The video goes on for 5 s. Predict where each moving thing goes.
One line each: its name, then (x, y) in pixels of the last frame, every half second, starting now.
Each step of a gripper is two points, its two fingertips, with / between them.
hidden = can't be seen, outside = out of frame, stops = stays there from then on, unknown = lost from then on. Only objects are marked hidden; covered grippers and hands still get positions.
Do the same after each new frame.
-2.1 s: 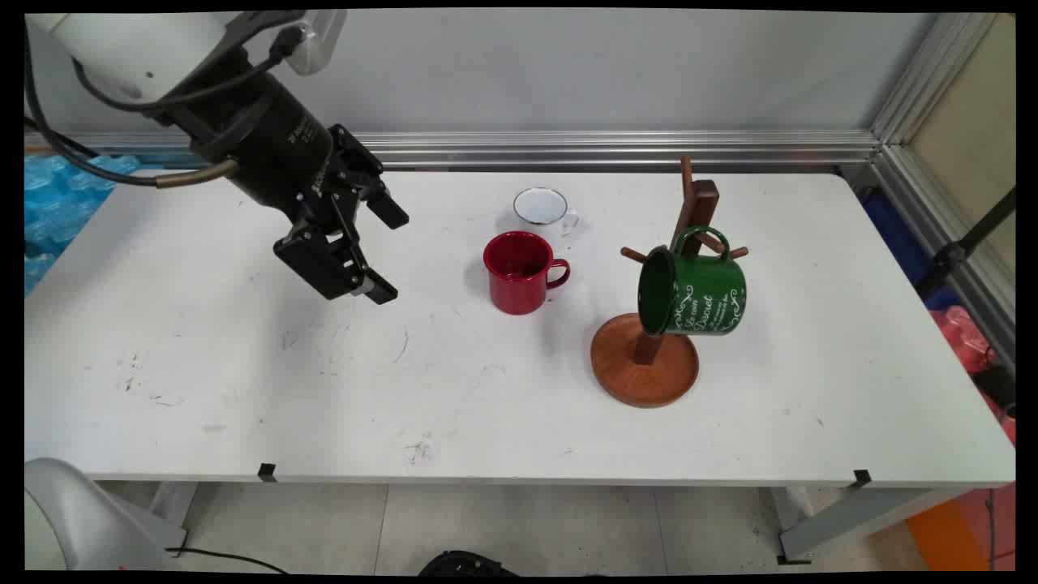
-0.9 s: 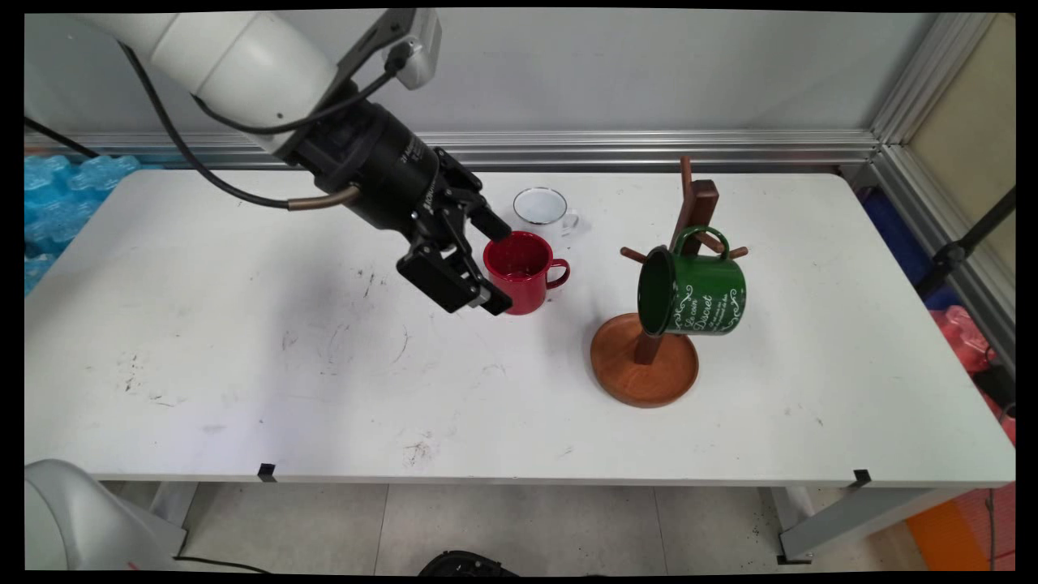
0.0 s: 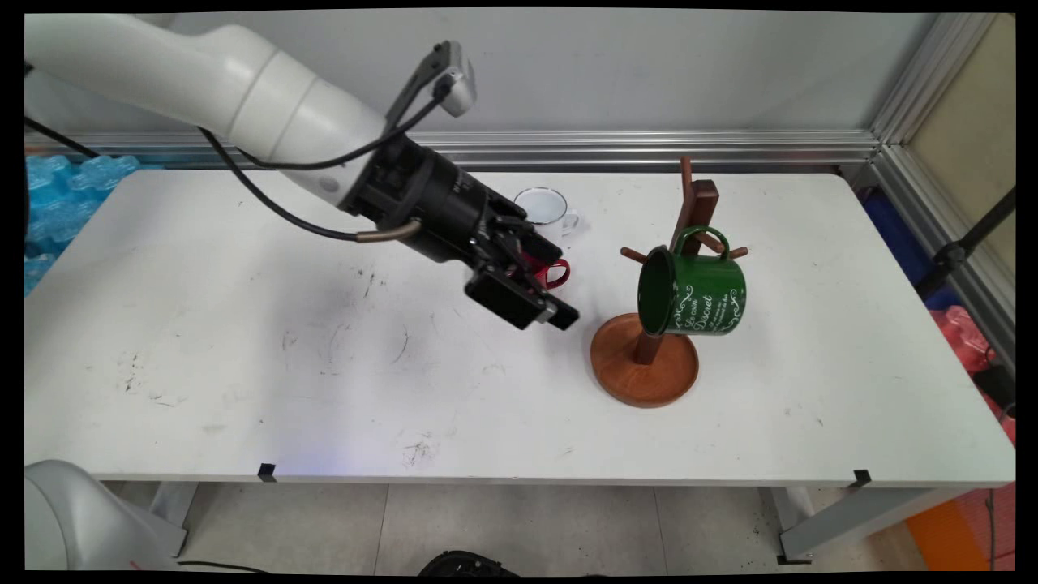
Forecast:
green mug with white lettering: (693, 289) (693, 289) (693, 289) (693, 289) (693, 289) (694, 289) (696, 290) (701, 293) (705, 296) (710, 299) (715, 299)
black robot gripper: (573, 321)/(558, 256) (620, 323)/(594, 265) (652, 320)/(627, 272) (682, 317)/(660, 279) (694, 317)/(674, 287) (705, 318)/(687, 296) (710, 321)/(696, 304) (713, 326)/(701, 310) (716, 331)/(706, 317) (720, 337)/(711, 322) (722, 338)/(714, 322)

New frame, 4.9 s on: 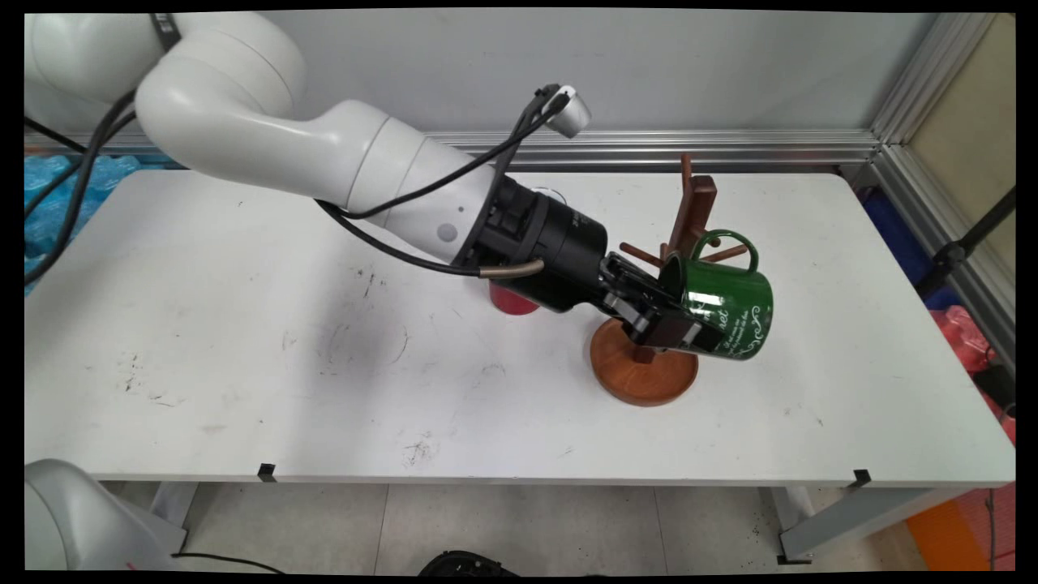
green mug with white lettering: (717, 302) (702, 293) (672, 283) (632, 270) (582, 268) (540, 283) (506, 295) (483, 304) (470, 315) (458, 326) (449, 335)
black robot gripper: (723, 341)/(715, 324) (707, 333)/(699, 317) (671, 324)/(666, 309) (626, 312)/(624, 298) (576, 310)/(576, 295) (529, 321)/(531, 306) (494, 329)/(497, 315) (470, 338)/(473, 325) (462, 348)/(464, 336) (453, 359)/(455, 347) (447, 367)/(449, 356)

